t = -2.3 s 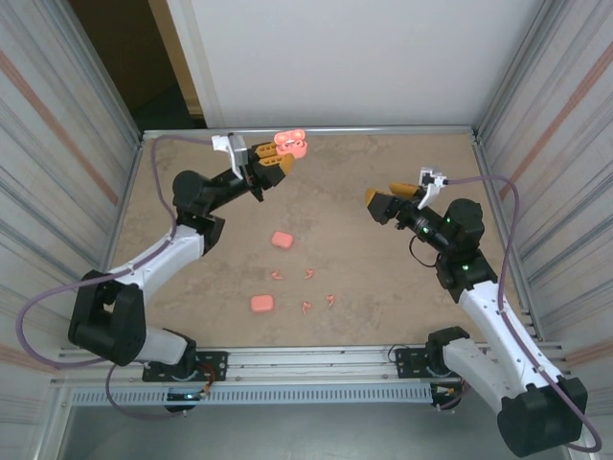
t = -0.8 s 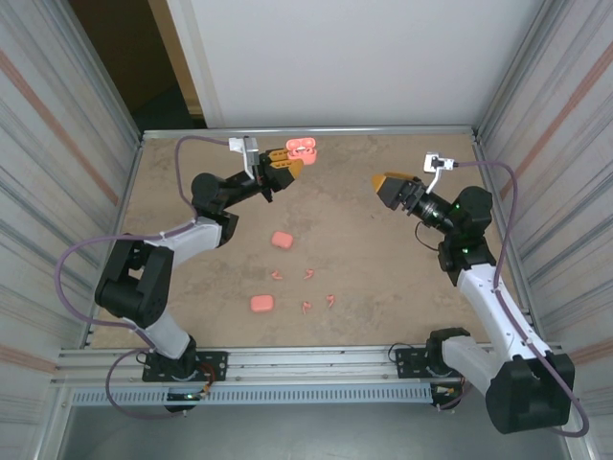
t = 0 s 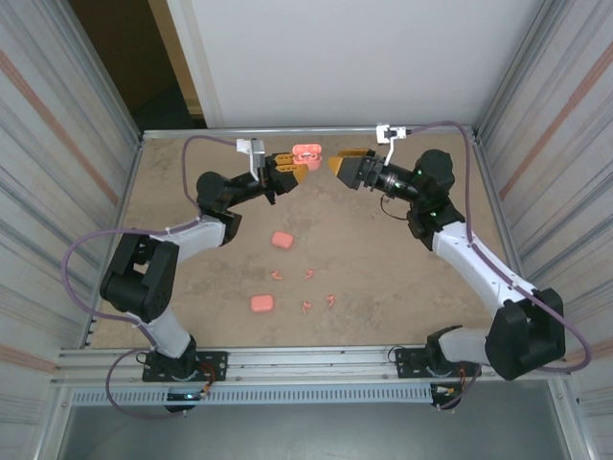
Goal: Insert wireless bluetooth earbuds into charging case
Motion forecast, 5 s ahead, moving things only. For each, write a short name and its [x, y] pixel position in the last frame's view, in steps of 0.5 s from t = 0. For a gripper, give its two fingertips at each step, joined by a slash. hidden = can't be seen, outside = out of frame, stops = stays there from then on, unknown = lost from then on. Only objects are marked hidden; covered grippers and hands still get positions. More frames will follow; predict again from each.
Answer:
pink charging case: [306, 157] [308, 157] [309, 157] [309, 157] [310, 157] [312, 158] [312, 159] [312, 161] [309, 164] [302, 169] [299, 179]
robot's left gripper: [305, 159]/[307, 165] [306, 159]/[308, 165] [307, 160]/[308, 165] [308, 158]/[309, 164] [308, 158]/[309, 164] [309, 159]/[310, 165] [311, 161]/[312, 167] [312, 162]/[312, 168] [304, 157]/[306, 161] [302, 160]/[305, 161] [296, 185]/[300, 185]
robot's right gripper: [330, 158]/[338, 152] [312, 157]/[320, 151] [308, 157]/[314, 149] [308, 158]/[313, 149] [309, 158]/[314, 147] [311, 162]/[316, 149] [313, 169]/[320, 152] [314, 172]/[322, 153] [343, 164]/[361, 156] [354, 178]/[377, 177] [354, 179]/[378, 180]

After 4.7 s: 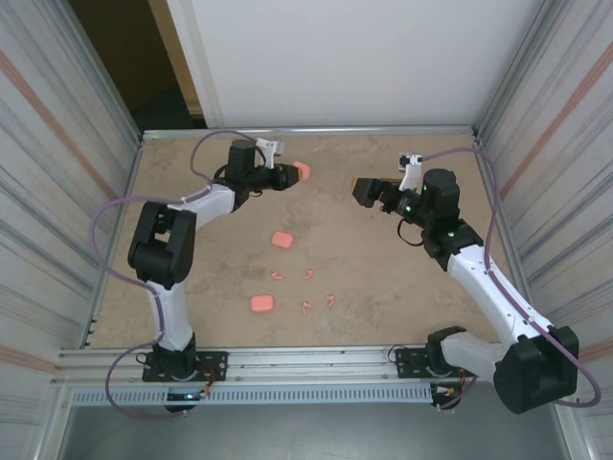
pink charging case: [300, 171] [298, 185] [297, 194] stops
robot's left gripper: [298, 171]/[302, 172] [295, 186]/[300, 186] [295, 195]/[299, 194] [291, 195]/[299, 194] [284, 198]/[294, 197] [267, 174]/[279, 173] [246, 166]/[263, 167] [238, 156]/[261, 163] stops
robot's right gripper: [355, 179]/[379, 179] [353, 180]/[378, 181] [353, 180]/[377, 182] [353, 180]/[377, 182] [352, 182]/[377, 184] [341, 194]/[366, 190] [331, 210]/[355, 197] [317, 225]/[339, 202] [300, 241]/[316, 212] [288, 247]/[300, 217] [281, 246]/[293, 219]

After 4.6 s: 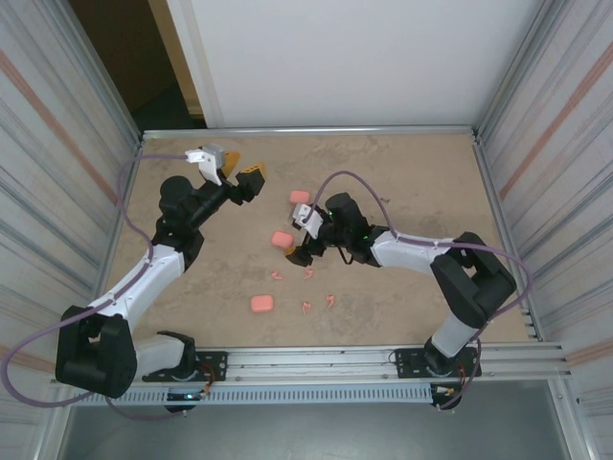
pink charging case: [282, 240] [282, 240] [282, 240] [282, 239] [282, 239] [289, 226] [314, 195] [330, 175] [333, 170] stops
robot's left gripper: [239, 153]/[262, 163] [239, 153]/[262, 163] [239, 153]/[262, 163] [239, 154]/[263, 164] [239, 155]/[263, 165] [240, 158]/[263, 168] [258, 153]/[276, 166] [292, 159]/[302, 174] [316, 161]/[322, 175] [328, 165]/[333, 175] [334, 168]/[336, 173]
robot's right gripper: [285, 248]/[297, 217] [279, 245]/[292, 218] [279, 245]/[290, 221] [281, 249]/[289, 229] [282, 244]/[287, 232] [288, 237]/[294, 224] [315, 203]/[323, 190] [334, 182]/[345, 168] stops

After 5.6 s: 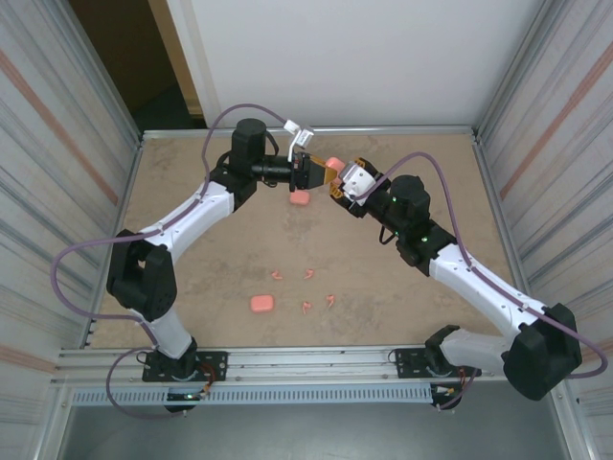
pink charging case: [334, 170] [324, 172] [314, 173] [308, 170] [307, 170] [307, 169] [307, 169] [307, 169] [306, 170] [289, 168] [264, 165]
robot's left gripper: [335, 170]/[336, 173] [324, 170]/[326, 173] [311, 172]/[314, 177] [307, 166]/[309, 173] [306, 166]/[309, 173] [307, 166]/[309, 174] [306, 166]/[308, 173] [306, 167]/[308, 174] [306, 168]/[309, 175] [287, 166]/[290, 173] [261, 167]/[266, 173]
robot's right gripper: [333, 180]/[349, 161] [340, 189]/[367, 161] [337, 192]/[358, 166] [328, 186]/[343, 160] [320, 176]/[335, 150] [316, 170]/[332, 146] [316, 167]/[331, 145] [317, 160]/[333, 138] [320, 159]/[336, 137] [332, 178]/[351, 163] [318, 221]/[335, 211]

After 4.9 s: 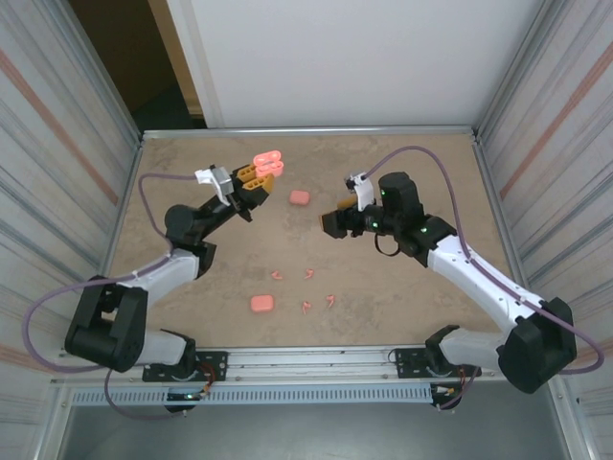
pink charging case: [268, 165] [251, 166] [249, 165] [251, 165] [251, 165] [252, 166] [252, 166] [252, 166] [258, 165] [269, 164] [278, 163]
pink earbud: [306, 307] [306, 307] [306, 307] [306, 307] hidden hidden [305, 306] [304, 292] [310, 252] [314, 209] [308, 179]
robot's left gripper: [267, 167]/[271, 173] [248, 168]/[253, 174] [248, 168]/[253, 174] [250, 168]/[255, 174] [251, 168]/[256, 174] [251, 168]/[256, 174] [251, 168]/[256, 174] [251, 168]/[256, 174] [254, 168]/[259, 174] [269, 167]/[274, 173] [278, 165]/[282, 171]
robot's right gripper: [320, 216]/[337, 205] [310, 249]/[325, 241] [304, 283]/[317, 275] [301, 296]/[311, 290] [299, 302]/[308, 297] [299, 306]/[307, 301] [302, 305]/[306, 302] [301, 297]/[305, 294] [310, 249]/[314, 245] [317, 203]/[322, 198] [313, 170]/[318, 164]

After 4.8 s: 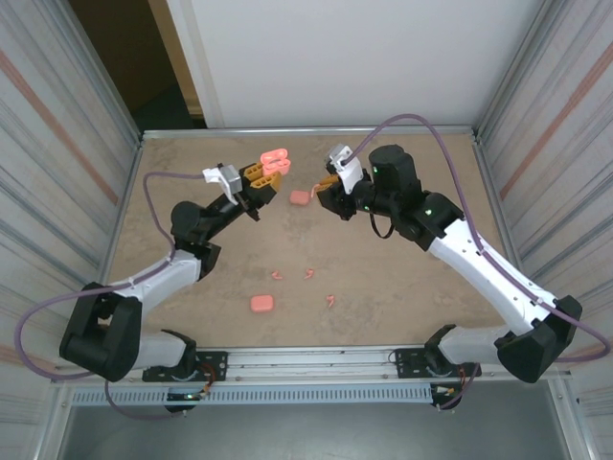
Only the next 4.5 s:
pink charging case: [275, 163] [282, 162] stops
pink earbud: [314, 190] [301, 167] [289, 158] [286, 160] [285, 163] [286, 165] [292, 164] stops
robot's left gripper: [273, 165]/[278, 171] [282, 165]/[286, 171] stops
robot's right gripper: [315, 187]/[320, 181] [306, 155]/[312, 149] [287, 154]/[292, 148] [282, 157]/[287, 150] [283, 160]/[288, 153] [280, 163]/[286, 155] [277, 168]/[289, 150] [281, 176]/[305, 144] [302, 175]/[329, 147] [311, 179]/[340, 154]

